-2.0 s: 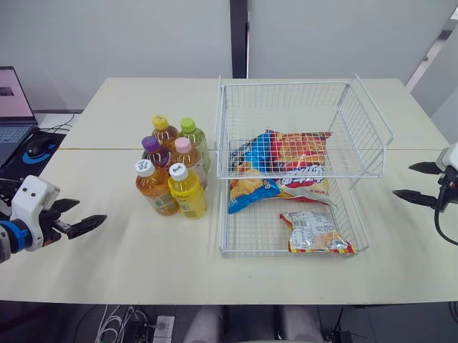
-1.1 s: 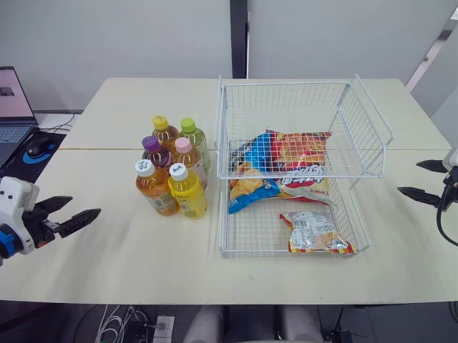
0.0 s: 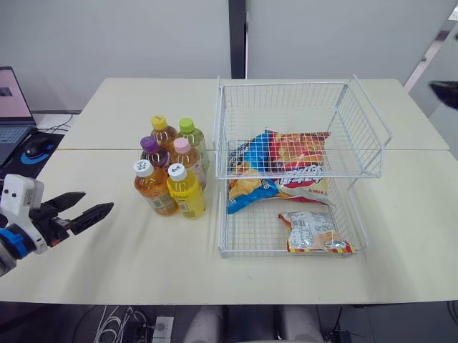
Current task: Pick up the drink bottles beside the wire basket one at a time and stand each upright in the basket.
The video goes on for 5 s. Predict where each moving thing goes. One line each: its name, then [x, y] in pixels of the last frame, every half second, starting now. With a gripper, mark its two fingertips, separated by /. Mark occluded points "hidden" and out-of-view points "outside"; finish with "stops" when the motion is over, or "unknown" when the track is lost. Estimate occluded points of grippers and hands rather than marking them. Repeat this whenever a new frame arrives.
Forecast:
orange tea bottle with white cap: [158, 189] [158, 189] [158, 189] [158, 189] [158, 189] [121, 160] [103, 127] [198, 105] [294, 83] [331, 80] [330, 88]
left gripper: [86, 193]/[114, 204] [101, 175]/[133, 185] [117, 157]/[152, 167] [126, 149]/[162, 157] [139, 156]/[162, 160] [102, 121]/[121, 128] [85, 79]/[103, 91] [197, 52]/[214, 69] [309, 25]/[324, 47] [351, 20]/[371, 48] [345, 31]/[376, 63]
right gripper: [455, 36]/[429, 84] [385, 81]/[375, 130] [315, 127]/[321, 177] [298, 135]/[307, 185] [297, 132]/[305, 182] [301, 122]/[307, 171] [311, 112]/[314, 160] [340, 108]/[332, 153] [368, 103]/[350, 146] [392, 96]/[366, 137] [411, 87]/[379, 126]

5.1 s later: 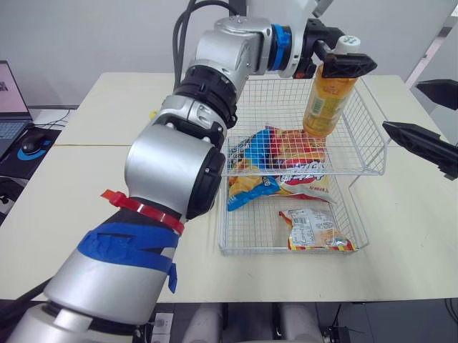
dark tea bottle with purple cap: hidden hidden [160, 163] [160, 163] [160, 163] [160, 163] [160, 163] [159, 163] [149, 156] [122, 114] [162, 51]
left gripper: [343, 33]/[377, 66] [315, 0]/[334, 14] [194, 25]/[215, 49] [92, 98]/[120, 119] [70, 151]/[101, 164] [100, 141]/[131, 152] [129, 131]/[161, 139] [145, 133]/[164, 136] [134, 125]/[152, 130] [93, 86]/[112, 94] outside
right gripper: [415, 86]/[382, 124] [419, 88]/[385, 126] [415, 93]/[386, 132] [370, 105]/[356, 151] [313, 117]/[312, 168] [301, 119]/[301, 169] [289, 121]/[290, 170] [285, 123]/[287, 171] [289, 121]/[290, 170] [303, 113]/[302, 162] [342, 102]/[336, 151]

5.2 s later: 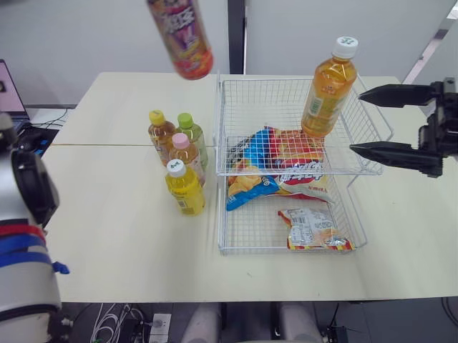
dark tea bottle with purple cap: [177, 25] [282, 54] [289, 86] stops
left gripper: outside [293, 0]/[309, 0] [299, 32]/[316, 49] [293, 31]/[313, 52] [276, 17]/[300, 38] [213, 4]/[240, 25] [111, 43]/[145, 63] [73, 103]/[108, 114] [101, 119]/[134, 126] [128, 114]/[160, 120] [138, 110]/[170, 116]
right gripper: [358, 97]/[349, 146] [377, 90]/[363, 141] [380, 91]/[363, 140] [386, 86]/[366, 132] [391, 80]/[369, 125] [376, 80]/[358, 128] [333, 90]/[325, 141] [305, 103]/[301, 153] [298, 108]/[292, 156] [296, 107]/[289, 156] [293, 103]/[285, 151]

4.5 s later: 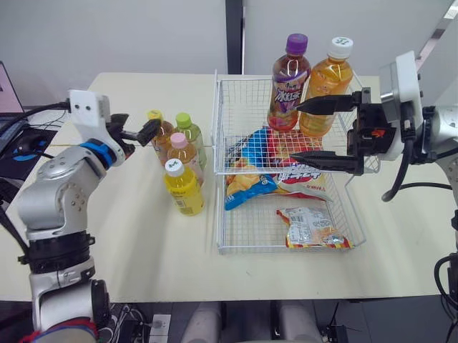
amber tea bottle with yellow cap: [165, 141] [165, 141] [165, 141] [160, 141] [154, 144] [116, 136] [95, 74] [160, 40] [208, 39] [239, 46] [245, 68]
left gripper: [128, 114]/[160, 120] [138, 110]/[170, 116] [142, 112]/[171, 117] [147, 111]/[166, 114] [140, 113]/[160, 116] [99, 100]/[120, 107] [74, 20]/[93, 26] outside outside [238, 3]/[257, 5] [250, 18]/[271, 30]
right gripper: [296, 107]/[289, 156] [293, 103]/[285, 151] [292, 105]/[284, 153] [292, 106]/[284, 154] [293, 106]/[285, 153] [299, 100]/[291, 149] [315, 91]/[308, 145] [322, 96]/[314, 147] [327, 96]/[317, 145] [332, 94]/[320, 143] [333, 94]/[320, 142]

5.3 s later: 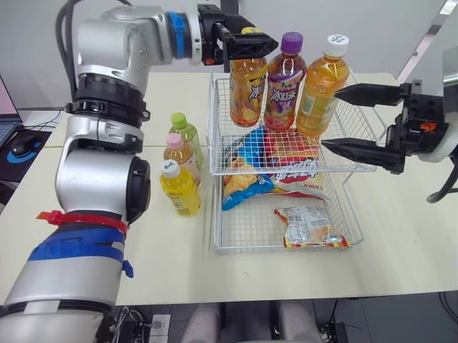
yellow drink bottle with white cap: [186, 189] [186, 189] [186, 189] [186, 189] [186, 189] [186, 189] [186, 189] [186, 190] [180, 179] [151, 120] [146, 76]
left gripper: [256, 27]/[278, 44] [205, 5]/[230, 13] [137, 45]/[166, 48] [67, 119]/[102, 127] [86, 168]/[122, 183] [138, 162]/[174, 173] [164, 161]/[198, 167] [172, 159]/[197, 162] [165, 144]/[186, 148] [128, 64]/[149, 67] [122, 5]/[143, 9]
right gripper: [333, 94]/[321, 142] [359, 74]/[341, 122] [350, 79]/[336, 128] [328, 95]/[321, 145] [315, 116]/[319, 168] [305, 122]/[315, 173] [304, 120]/[314, 172] [305, 117]/[313, 170] [310, 112]/[315, 165] [325, 110]/[328, 162] [342, 107]/[342, 158]

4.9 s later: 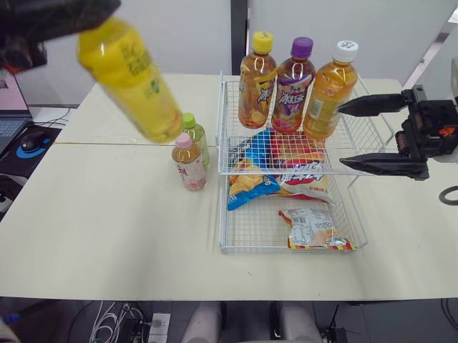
yellow drink bottle with white cap: [127, 73] [219, 89] [311, 104] [313, 107] [316, 110] [319, 113] [323, 114] stops
left gripper: [99, 0]/[120, 3] [214, 23]/[233, 36] [329, 46]/[346, 69] [295, 32]/[312, 58] [261, 17]/[277, 47] [210, 38]/[229, 66] [131, 111]/[159, 130] [133, 134]/[167, 146] [155, 134]/[185, 142] [165, 137]/[191, 141] [172, 138]/[195, 141]
right gripper: [337, 109]/[339, 160] [361, 103]/[357, 151] [386, 96]/[375, 141] [386, 93]/[376, 140] [387, 90]/[376, 139] [375, 92]/[366, 143] [344, 102]/[341, 154] [318, 115]/[319, 166] [315, 122]/[317, 172] [319, 119]/[319, 170] [322, 118]/[321, 169]

